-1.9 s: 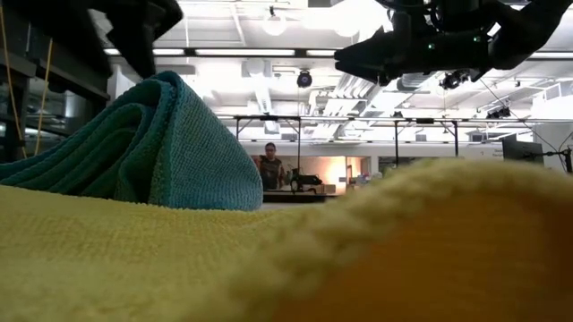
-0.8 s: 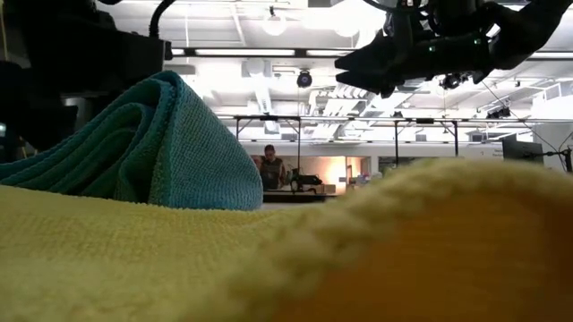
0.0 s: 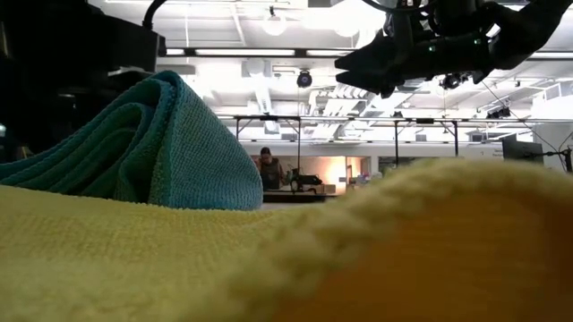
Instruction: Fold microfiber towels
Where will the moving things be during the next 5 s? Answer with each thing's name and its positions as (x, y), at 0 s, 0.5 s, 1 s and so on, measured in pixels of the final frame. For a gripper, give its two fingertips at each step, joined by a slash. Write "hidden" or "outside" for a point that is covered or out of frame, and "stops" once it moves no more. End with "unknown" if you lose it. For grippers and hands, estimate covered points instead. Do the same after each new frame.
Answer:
grey microfiber towel: hidden hidden hidden hidden hidden hidden hidden hidden hidden (215, 125) (310, 143)
robot's left gripper: (101, 181)/(76, 188) (114, 182)/(77, 191) (121, 182)/(105, 187) (151, 80)/(151, 80) (123, 147)/(107, 149) (122, 191)/(95, 199) (125, 161)/(99, 163) (122, 183)/(96, 188) (137, 154)/(135, 154) (260, 43)/(260, 43) (326, 82)/(326, 82)
robot's right gripper: (337, 65)/(338, 78) (337, 65)/(338, 78) (337, 65)/(338, 78) (337, 65)/(338, 78) (338, 70)/(338, 82) (338, 70)/(338, 82) (338, 70)/(338, 82) (338, 71)/(339, 83) (338, 71)/(338, 83) (353, 60)/(351, 71) (389, 63)/(385, 73)

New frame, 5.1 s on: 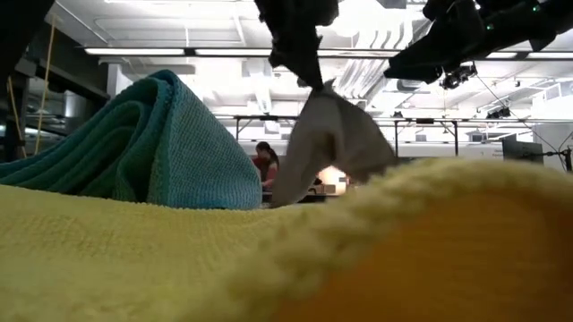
grey microfiber towel: (329, 147) (315, 176) (305, 191) (302, 191) (301, 193) stops
robot's left gripper: (319, 95)/(319, 95) (337, 158)/(338, 159) (299, 211)/(294, 222) (325, 136)/(326, 146) (342, 168)/(339, 185) (357, 150)/(357, 151) (344, 104)/(344, 105) (343, 154)/(342, 161) (344, 164)/(335, 191) (350, 168)/(344, 189) (335, 172)/(332, 179)
robot's right gripper: (390, 65)/(386, 75) (394, 73)/(389, 83) (395, 76)/(390, 86) (396, 78)/(391, 88) (397, 78)/(392, 89) (395, 81)/(392, 92) (399, 154)/(407, 156) (393, 155)/(402, 157) (393, 148)/(401, 150) stops

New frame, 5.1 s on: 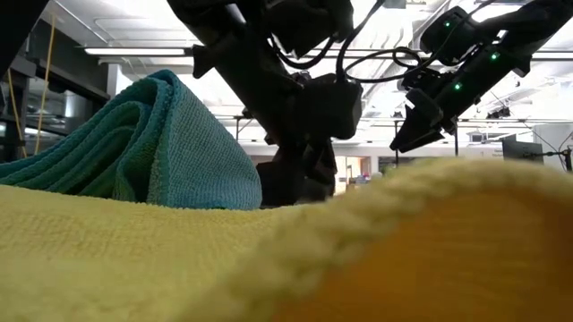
grey microfiber towel: (297, 191) (301, 188) (306, 181) (307, 177) (306, 177) (306, 177) (311, 172) (324, 143) (357, 114) (401, 88) (396, 104)
robot's left gripper: (333, 173)/(330, 181) (328, 170)/(325, 181) (338, 136)/(338, 136) (331, 138)/(331, 138) (331, 139)/(331, 139) (332, 141)/(332, 141) (333, 139)/(333, 139) (329, 57)/(329, 57) (346, 12)/(346, 12) outside (334, 31)/(334, 30)
robot's right gripper: (392, 148)/(401, 150) (392, 148)/(401, 150) (397, 174)/(408, 178) (393, 203)/(400, 206) (389, 178)/(393, 183) (391, 198)/(394, 198) (397, 204)/(398, 203) (398, 171)/(398, 171) (428, 102)/(428, 102) (460, 31)/(460, 31) (452, 51)/(452, 51)

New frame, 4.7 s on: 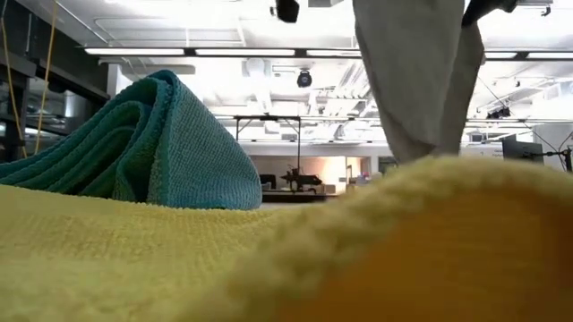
grey microfiber towel: (418, 73) (381, 124) (349, 160) (339, 170) (338, 173) (339, 174) (340, 177) (340, 177) (340, 185) (337, 196) (336, 200)
teal folded towel: (146, 151) (146, 151) (146, 151) (146, 151) (146, 151) (146, 151) (146, 151) (146, 151) (146, 151) (135, 147) (129, 144)
robot's left gripper: outside (317, 74)/(317, 74) (292, 110)/(292, 110) (292, 134)/(292, 134) (287, 131)/(287, 131) (307, 128)/(307, 128) (294, 137)/(294, 137) (293, 143)/(293, 143) (282, 164)/(282, 164) (276, 182)/(276, 185) (277, 176)/(277, 187)
robot's right gripper: (464, 28)/(464, 28) (440, 65)/(440, 65) (421, 133)/(421, 133) (416, 153)/(416, 153) (419, 169)/(419, 169) (436, 157)/(436, 157) (442, 173)/(442, 173) stops

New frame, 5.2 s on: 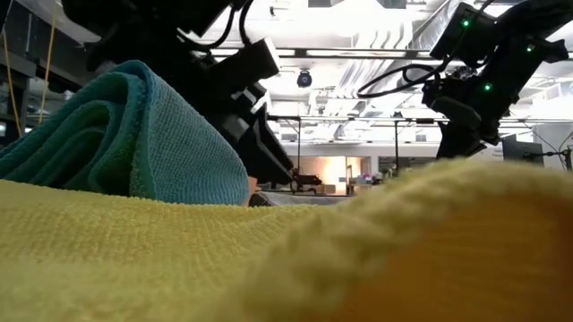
grey microfiber towel: (336, 200) (335, 200) (334, 200) (332, 199) (330, 197) (328, 195) (322, 191) (321, 196) stops
robot's left gripper: (292, 167)/(291, 179) (312, 159)/(310, 171) (325, 172)/(323, 181) (326, 201)/(324, 214) (318, 216)/(315, 225) (308, 206)/(308, 206) (266, 174)/(266, 175) (249, 188)/(249, 188) (246, 199)/(244, 202) (247, 210)/(241, 218) (252, 208)/(247, 216)
robot's right gripper: (435, 171)/(437, 171) (401, 136)/(411, 141) (398, 125)/(408, 132) (399, 126)/(408, 133) (399, 126)/(408, 134) (399, 125)/(408, 134) (399, 125)/(408, 134) (400, 127)/(409, 135) (402, 128)/(410, 137) (411, 160)/(422, 166) (414, 197)/(419, 198)

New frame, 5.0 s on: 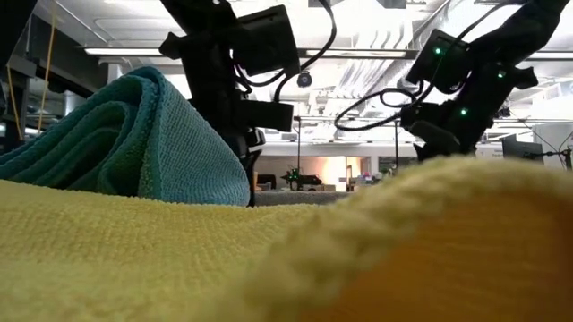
grey microfiber towel: (322, 199) (331, 199) (352, 200) (360, 200) (361, 201) (365, 203) (369, 203) stops
robot's left gripper: (252, 208)/(247, 216) (261, 191)/(257, 197) (309, 148)/(308, 154) (313, 190)/(313, 190) (309, 210)/(309, 210) (292, 202)/(292, 202) (321, 185)/(321, 185) (320, 143)/(320, 143) (301, 55)/(301, 55) (290, 57)/(290, 57) (290, 58)/(290, 58)
robot's right gripper: (414, 197)/(419, 198) (443, 219)/(443, 219) (504, 220)/(504, 220) (503, 220)/(503, 220) (502, 220)/(502, 220) (503, 220)/(503, 220) (502, 201)/(502, 201) (489, 169)/(492, 168) (479, 176)/(492, 173) (476, 195)/(489, 195) (476, 213)/(487, 211)

